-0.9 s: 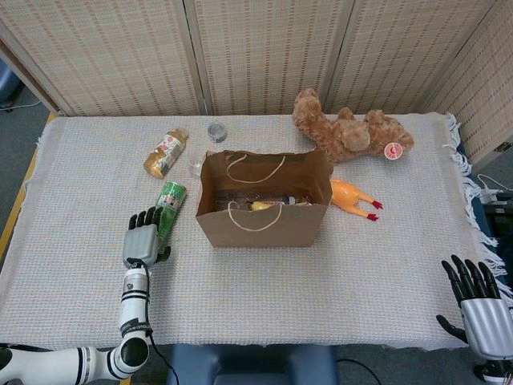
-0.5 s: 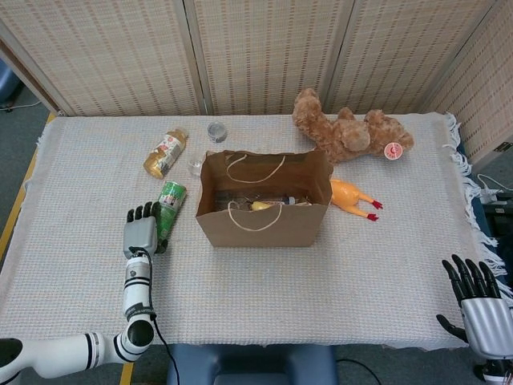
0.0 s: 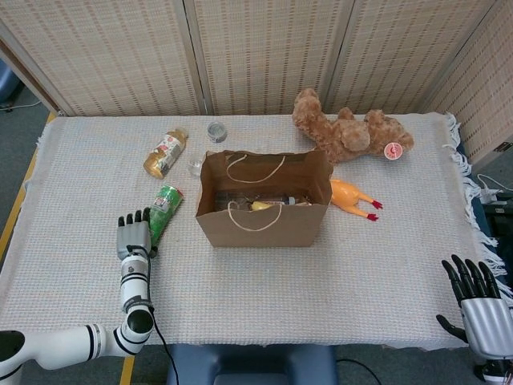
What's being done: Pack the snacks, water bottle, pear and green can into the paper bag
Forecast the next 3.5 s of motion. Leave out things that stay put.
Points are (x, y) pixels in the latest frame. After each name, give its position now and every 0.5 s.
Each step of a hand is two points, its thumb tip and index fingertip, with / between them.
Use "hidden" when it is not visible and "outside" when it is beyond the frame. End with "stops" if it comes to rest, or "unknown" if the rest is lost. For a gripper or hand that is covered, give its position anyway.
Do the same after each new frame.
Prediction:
green can with red lid: (159, 217) (151, 220) (117, 179) (137, 138) (217, 138) (280, 175) (277, 209) (274, 216)
left robot hand: (155, 248)/(147, 209) (144, 250)/(138, 212) (121, 212)/(101, 169) (145, 179)/(118, 128) (219, 182)/(201, 124) (270, 212)/(268, 159) (273, 211)/(276, 159) (217, 179)/(214, 124)

